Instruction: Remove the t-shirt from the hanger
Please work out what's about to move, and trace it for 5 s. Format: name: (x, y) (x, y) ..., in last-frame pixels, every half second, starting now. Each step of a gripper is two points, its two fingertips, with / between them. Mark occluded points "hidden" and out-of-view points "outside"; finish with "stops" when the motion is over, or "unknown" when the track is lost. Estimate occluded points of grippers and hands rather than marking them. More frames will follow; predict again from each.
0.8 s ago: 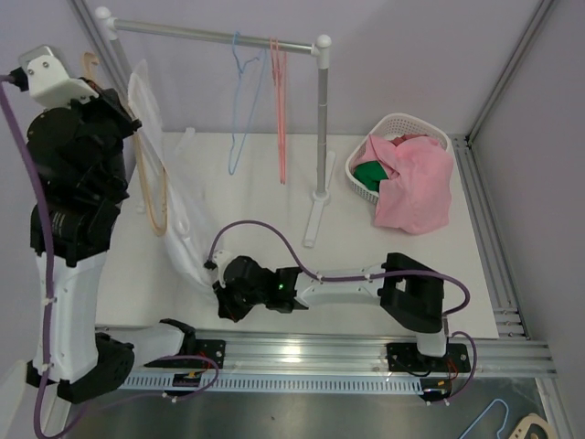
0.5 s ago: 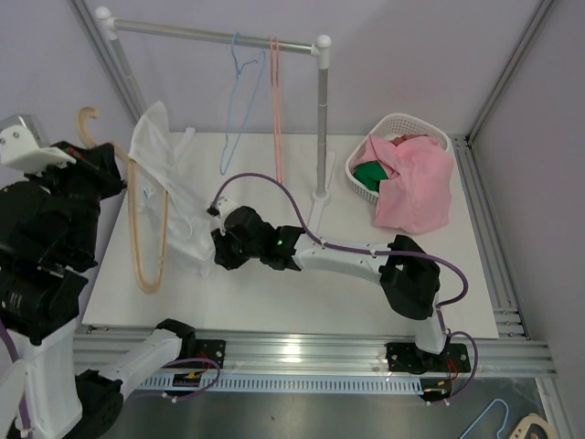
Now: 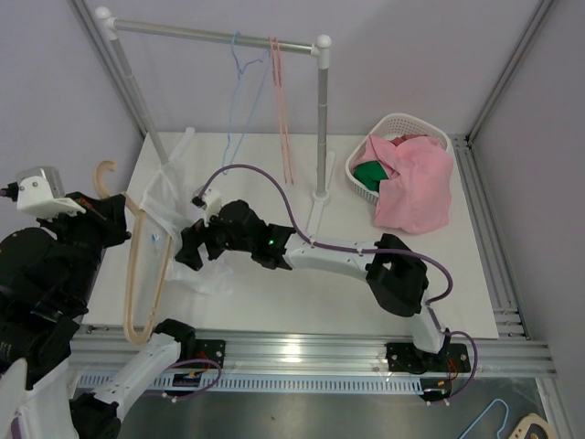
white t-shirt: (183, 233) (187, 240) (210, 224) (208, 238) (217, 236) (279, 253) (373, 150) (400, 129) (390, 155) (389, 164) (391, 162)
beige hanger: (144, 254) (146, 263) (140, 283) (155, 230) (173, 159) (191, 112) (208, 101) (216, 99) stops
robot's left gripper: (121, 194)/(121, 194) (122, 207)/(122, 207) (112, 235)/(112, 235) (132, 175)/(132, 175) (155, 103)/(155, 103) (183, 58)/(183, 58) (202, 51)/(202, 51) (212, 52)/(212, 52) (216, 52)/(216, 52) (211, 57)/(220, 57) (189, 63)/(226, 64)
robot's right gripper: (177, 258)/(199, 238) (180, 248)/(180, 248) (218, 208)/(218, 208) (202, 236)/(227, 221) (220, 239)/(225, 235) (279, 262)/(281, 261) (379, 140)/(382, 140) (401, 103)/(404, 104) (395, 173)/(397, 174) (391, 146)/(412, 157) (398, 117)/(428, 132)

